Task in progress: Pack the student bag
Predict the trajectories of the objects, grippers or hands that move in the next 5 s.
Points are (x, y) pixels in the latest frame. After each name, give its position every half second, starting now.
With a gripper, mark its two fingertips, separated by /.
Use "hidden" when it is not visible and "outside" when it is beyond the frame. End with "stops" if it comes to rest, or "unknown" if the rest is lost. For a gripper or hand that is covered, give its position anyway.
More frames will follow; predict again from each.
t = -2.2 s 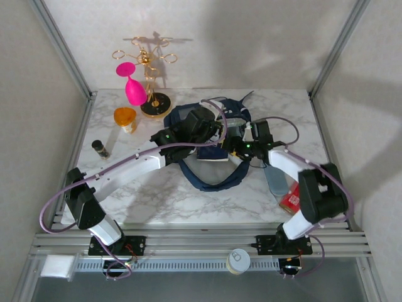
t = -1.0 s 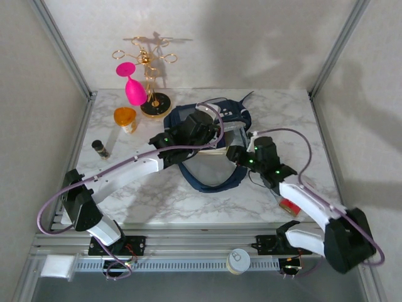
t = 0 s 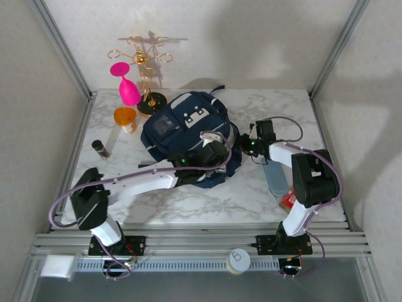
navy blue backpack: (192, 137) (199, 140) (198, 140) (197, 139) (199, 137) (201, 136) (205, 135) stops
robot's left gripper: (222, 155)/(222, 155) (240, 143)/(251, 142) (169, 150)/(181, 145) (150, 166)/(160, 157) (162, 164)/(167, 157) (172, 160)/(172, 159) (181, 160)/(181, 160) stops
robot's right gripper: (235, 144)/(238, 146) (258, 126)/(267, 133) (206, 160)/(220, 160) (190, 177)/(204, 177) (201, 171)/(215, 171) (208, 168)/(223, 168) (195, 180)/(206, 179) (207, 172)/(216, 174) (214, 176)/(220, 177) (214, 188)/(223, 186) (208, 178)/(217, 176)

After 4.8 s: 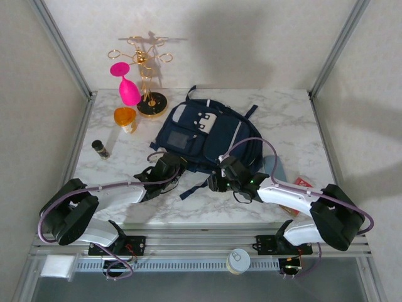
navy blue backpack: (209, 136) (208, 136) (207, 136) (206, 136) (206, 136) (205, 137) (203, 138) (201, 140) (201, 140) (197, 141) (185, 145)
robot's left gripper: (183, 162)/(184, 161) (183, 162)/(183, 161) (183, 161)/(183, 161) (182, 160)/(182, 160) (181, 160)/(181, 160) (180, 159)/(181, 159) (172, 157)/(172, 157) (178, 178)/(184, 168) (204, 179)/(207, 170) (199, 172)/(199, 172) (167, 173)/(167, 172)
robot's right gripper: (211, 182)/(220, 180) (206, 178)/(215, 175) (205, 180)/(215, 176) (205, 176)/(213, 173) (207, 175)/(210, 174) (210, 175)/(210, 174) (220, 181)/(221, 181) (216, 183)/(216, 183) (215, 184)/(216, 184) stops

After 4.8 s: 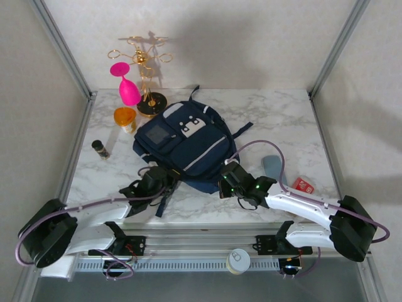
navy blue backpack: (187, 145) (182, 146) (182, 146) (183, 145) (186, 146) (188, 146) (200, 144) (200, 144) (201, 143) (199, 140) (194, 140)
robot's left gripper: (177, 174)/(177, 174) (167, 179)/(172, 170) (191, 192)/(197, 178) (197, 185)/(197, 185) (187, 185)/(187, 185) (167, 177)/(167, 177) (152, 160)/(161, 153) (171, 183)/(182, 172) (182, 183)/(187, 175) (159, 167)/(159, 167) (154, 169)/(155, 168)
robot's right gripper: (223, 185)/(223, 185) (213, 187)/(213, 187) (212, 188)/(213, 187) (215, 185)/(215, 185) (222, 185)/(223, 185) (224, 181)/(224, 181) (214, 188)/(215, 188) (211, 189)/(212, 189) (211, 188)/(211, 188) (220, 176)/(221, 176) (228, 165)/(228, 165)

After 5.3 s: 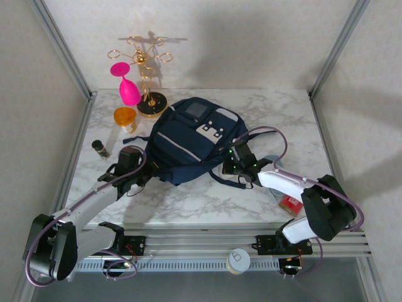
robot's left gripper: (154, 168)/(154, 167) (141, 165)/(149, 157) (172, 161)/(181, 155) (183, 162)/(192, 156) (182, 161)/(191, 155) (181, 162)/(190, 156) (179, 164)/(187, 158) (179, 158)/(187, 152) (175, 141)/(185, 135) (205, 165)/(213, 161) (216, 163)/(225, 158)
robot's right gripper: (228, 164)/(228, 164) (225, 161)/(240, 162) (226, 142)/(237, 145) (225, 137)/(233, 142) (221, 137)/(229, 142) (215, 138)/(223, 143) (217, 139)/(218, 139) (217, 134)/(217, 134) (219, 135)/(219, 136) stops

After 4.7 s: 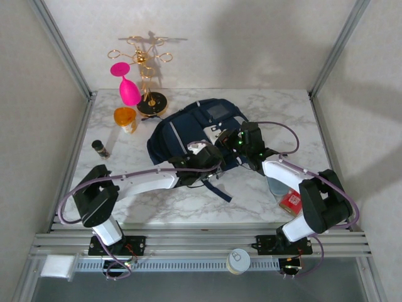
navy blue backpack: (198, 138) (198, 137) (198, 138) (198, 138) (198, 139) (199, 139) (201, 138) (204, 137) (206, 137) stops
robot's left gripper: (212, 166)/(220, 162) (215, 163)/(223, 159) (217, 157)/(220, 155) (214, 156)/(215, 156) (209, 158)/(209, 158) (208, 161)/(208, 161) (206, 161)/(207, 161) (195, 164)/(195, 164) (196, 164)/(197, 164) (198, 162)/(198, 162) (194, 162)/(194, 162)
robot's right gripper: (219, 137)/(219, 137) (218, 137)/(218, 138) (218, 136)/(218, 137) (218, 136)/(218, 136) (221, 136)/(221, 136) (221, 142)/(229, 152) (218, 148)/(218, 149) (232, 137)/(234, 139) (214, 148)/(222, 157) (205, 143)/(211, 151) (206, 147)/(206, 147)

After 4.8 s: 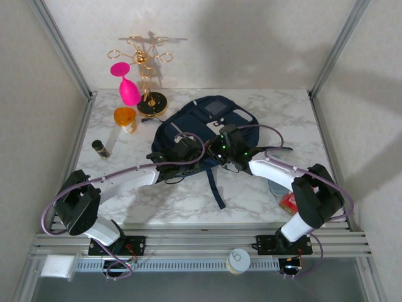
navy blue backpack: (206, 136) (208, 137) (210, 139) (212, 140) (206, 142) (199, 144) (200, 144) (205, 144) stops
robot's left gripper: (197, 162)/(197, 162) (183, 165)/(183, 165) (183, 166)/(183, 166) (184, 165)/(184, 165) (184, 164)/(184, 164) (177, 163)/(177, 163) (186, 173)/(186, 173) (189, 172)/(189, 172) (189, 169)/(189, 169) (179, 164)/(179, 164) (180, 158)/(180, 158)
robot's right gripper: (206, 147)/(206, 148) (218, 148)/(218, 148) (213, 145)/(221, 153) (196, 154)/(206, 163) (195, 150)/(202, 157) (185, 144)/(187, 146) (213, 145)/(215, 146) (202, 147)/(214, 155) (194, 153)/(198, 156) (201, 147)/(202, 147) (208, 145)/(209, 146)

